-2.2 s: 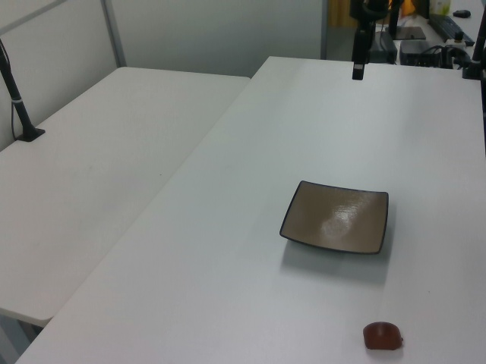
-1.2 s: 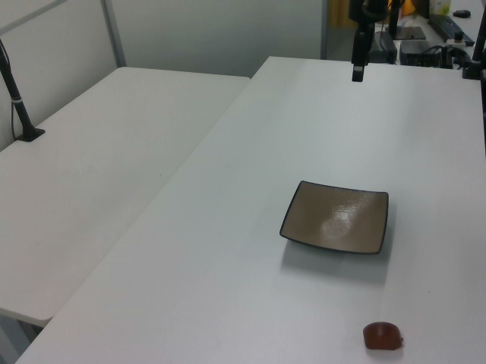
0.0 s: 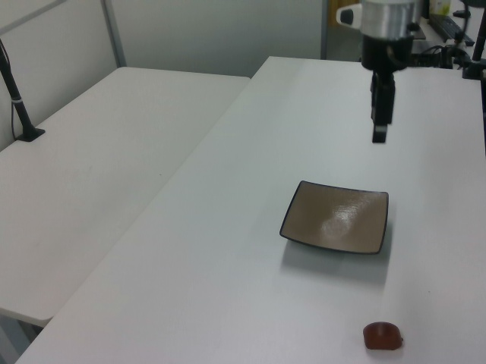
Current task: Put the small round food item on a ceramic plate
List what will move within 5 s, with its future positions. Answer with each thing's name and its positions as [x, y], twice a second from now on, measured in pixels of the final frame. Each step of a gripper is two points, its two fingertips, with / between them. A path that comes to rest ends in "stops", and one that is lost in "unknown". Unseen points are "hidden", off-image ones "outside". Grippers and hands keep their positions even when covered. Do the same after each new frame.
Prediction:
small round brown food item: [383, 336] [383, 336] [383, 336] [383, 336] [383, 336] [383, 336] [382, 336] [381, 333] [380, 312] [371, 246] [352, 189]
gripper: [377, 119]/[378, 141] [403, 174]/[409, 204] [401, 227]/[408, 259] [404, 279]/[411, 313] [392, 303]/[398, 337] [386, 317]/[391, 353] [385, 327]/[391, 356] [385, 337]/[387, 348] [384, 322]/[385, 332] [377, 247]/[377, 256] [353, 187]/[352, 194]

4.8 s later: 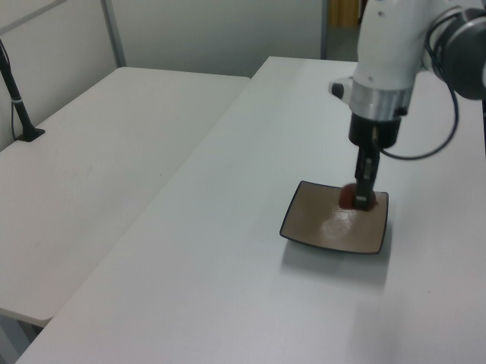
small round brown food item: [357, 196] [341, 173] [338, 187] [337, 212] [333, 220] stops
gripper: [361, 200]/[360, 207] [341, 169]/[341, 175] [341, 190]/[340, 197] [340, 217]/[339, 224] [336, 223]/[336, 230] [336, 214]/[334, 232] [331, 202]/[328, 226] [336, 144]/[330, 164] [364, 71]/[353, 87] [378, 48]/[365, 61] [368, 59]/[360, 73]

